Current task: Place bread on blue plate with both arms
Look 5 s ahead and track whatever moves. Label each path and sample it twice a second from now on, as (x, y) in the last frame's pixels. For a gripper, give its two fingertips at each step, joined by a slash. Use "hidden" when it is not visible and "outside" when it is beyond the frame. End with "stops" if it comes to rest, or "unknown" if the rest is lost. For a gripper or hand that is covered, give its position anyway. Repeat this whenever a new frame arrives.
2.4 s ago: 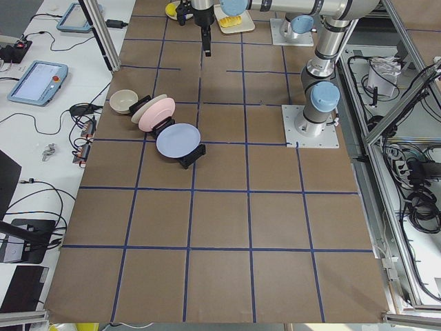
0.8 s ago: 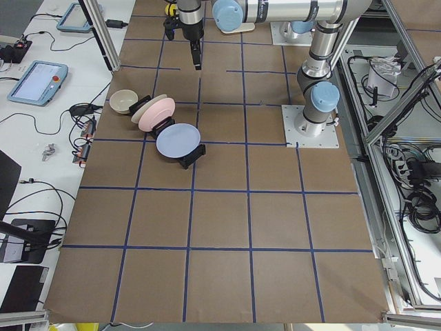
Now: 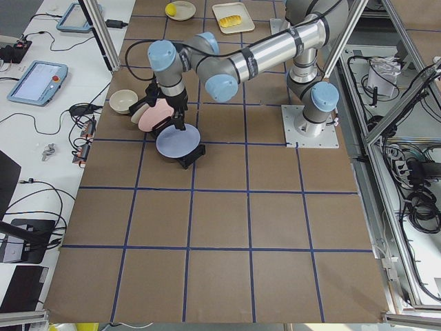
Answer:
robot's left gripper: (184, 129)/(186, 111) (166, 154)/(171, 136) (163, 162)/(168, 143) (163, 160)/(168, 142) (164, 160)/(168, 142) (164, 160)/(168, 141) (166, 160)/(170, 142) (172, 157)/(173, 142) (172, 152)/(173, 148) (175, 150)/(175, 149) (176, 145)/(176, 144)

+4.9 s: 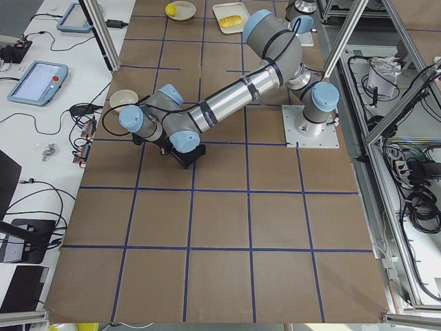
blue plate: hidden hidden hidden (206, 74) (204, 59) (199, 44) (193, 39) (195, 40) (200, 46) (205, 52) (208, 54)
robot's left gripper: (176, 146)/(176, 145) (179, 143)/(179, 142) (187, 131)/(187, 130) (199, 102)/(199, 101) (201, 71)/(201, 70) (195, 58)/(195, 57) (189, 52)/(189, 51) (190, 50)/(190, 49) (197, 58)/(197, 57) (200, 64)/(200, 63) (198, 66)/(197, 56)

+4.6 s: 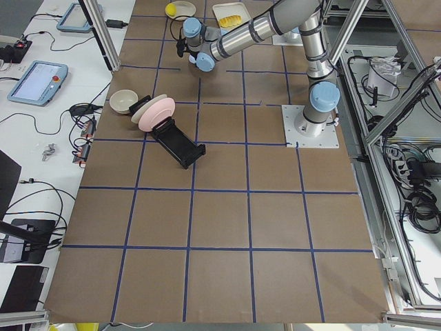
yellow bread: (230, 21) (230, 21) hidden hidden (230, 21) (231, 21) (232, 21) (231, 21) (230, 20) (226, 26) (217, 42)
robot's left gripper: (200, 64)/(200, 64) (196, 66)/(196, 55) (194, 74)/(193, 58) (206, 73)/(207, 58) (210, 64)/(211, 49) (207, 63)/(208, 48) stops
robot's right gripper: outside outside (225, 4)/outside (228, 15)/(221, 8) (232, 22)/(226, 16) (232, 24)/(229, 21) (232, 19)/(232, 18) (231, 7)/(231, 6) (232, 8)/(231, 7) (228, 28)/(227, 27) (214, 46)/(214, 45)

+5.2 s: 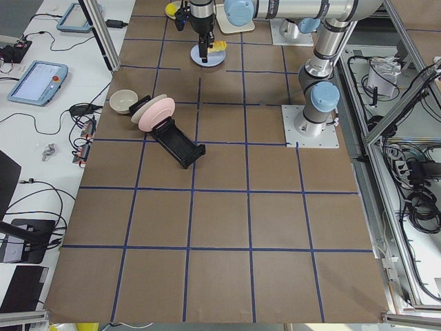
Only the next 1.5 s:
yellow bread: (214, 47) (214, 50) (213, 53) (212, 56)
robot's right gripper: (211, 49)/(211, 48) (209, 54)/(207, 49) (205, 47)/(201, 39) (209, 17)/(206, 10)

